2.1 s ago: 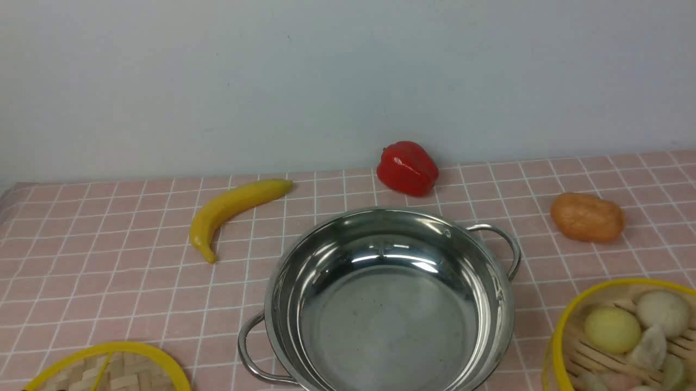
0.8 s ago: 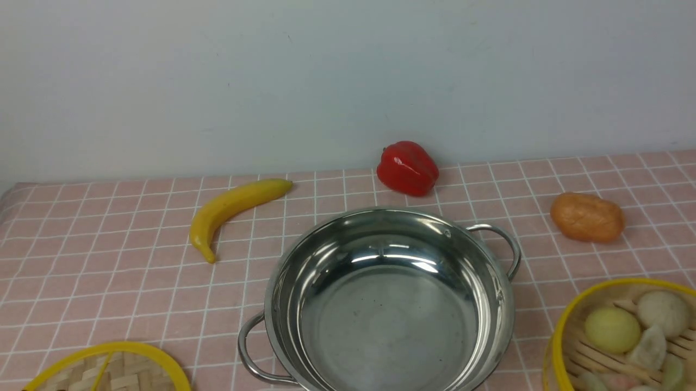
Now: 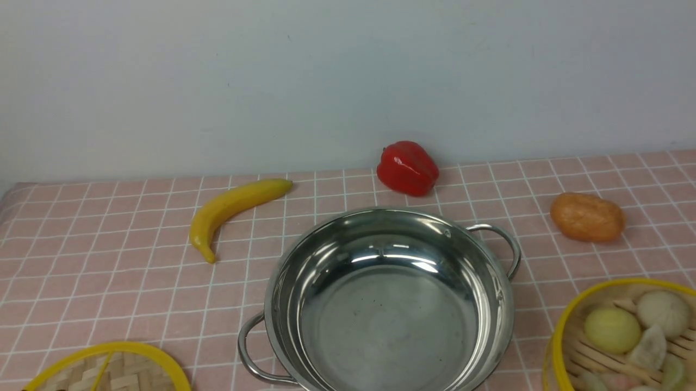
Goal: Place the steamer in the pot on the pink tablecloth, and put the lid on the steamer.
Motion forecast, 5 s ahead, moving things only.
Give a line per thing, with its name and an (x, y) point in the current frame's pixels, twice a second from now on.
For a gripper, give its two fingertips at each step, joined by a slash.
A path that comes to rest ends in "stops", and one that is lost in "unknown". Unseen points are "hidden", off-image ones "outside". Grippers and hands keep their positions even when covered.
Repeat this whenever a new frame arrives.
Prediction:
yellow-rimmed bamboo steamer with food: (651, 366) (651, 366) (651, 366) (651, 366) (651, 366) (651, 340) (650, 308) (548, 224) (373, 234) (382, 256) (390, 278)
robot's right gripper: outside outside outside outside outside outside outside (649, 191)/(655, 190) (454, 193)/(459, 192) (467, 247)/(472, 245) (471, 247)/(476, 245)

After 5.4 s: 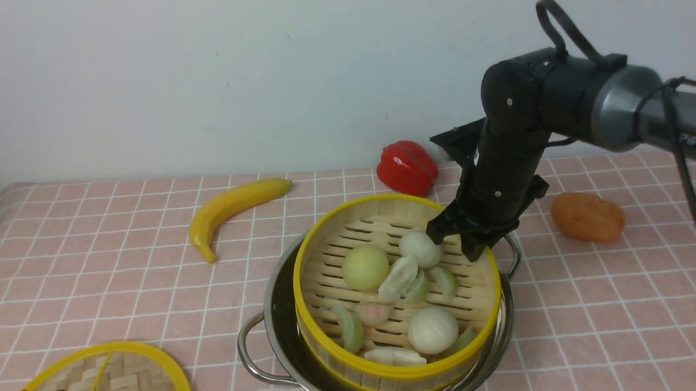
robot's left gripper: outside outside outside outside outside outside outside outside outside outside outside/(13, 348)
robot's right gripper: (471, 251)/(475, 249) (469, 261)/(474, 259) (455, 262)/(479, 250) (448, 192)/(474, 180) (540, 41)/(540, 41) (567, 70)/(569, 70) outside outside outside outside outside

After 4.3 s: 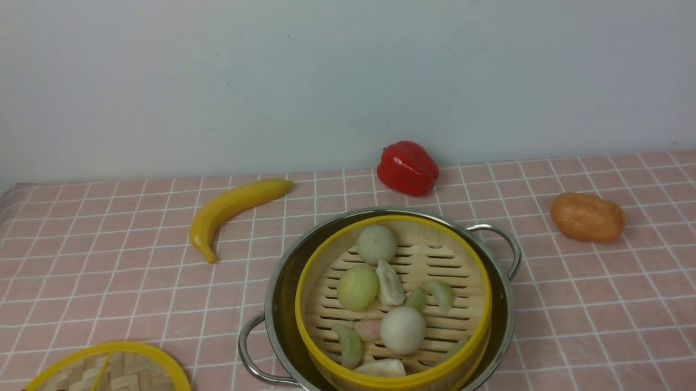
yellow-rimmed woven bamboo lid: (94, 390) (94, 390) (94, 390) (94, 390) (94, 390) (94, 390) (92, 390) (83, 371) (214, 235) (353, 246) (389, 272)
robot's left gripper: outside (22, 375)/(49, 369) outside/(2, 344) (4, 366)/(40, 363) outside outside outside (51, 387)/(66, 386) (173, 193)/(185, 199) (356, 208)/(359, 220) (389, 238)/(390, 250)

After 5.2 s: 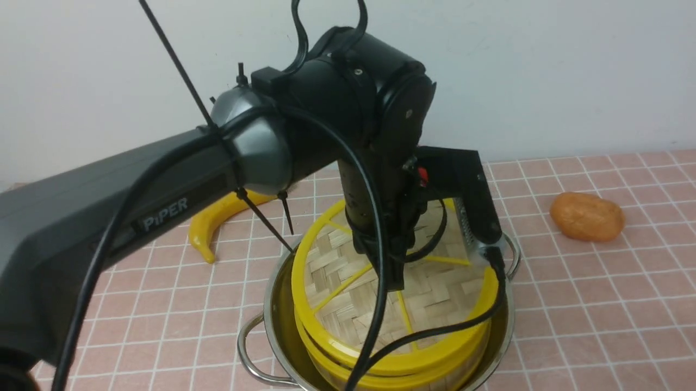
yellow-rimmed woven bamboo lid: (394, 280) (392, 289) (391, 296) stops
robot's left gripper: (384, 243)/(386, 255) (391, 257)/(393, 269) (384, 258)/(387, 269) (378, 252)/(384, 270) (368, 150)/(383, 180) outside outside (12, 336)/(18, 336) outside stops

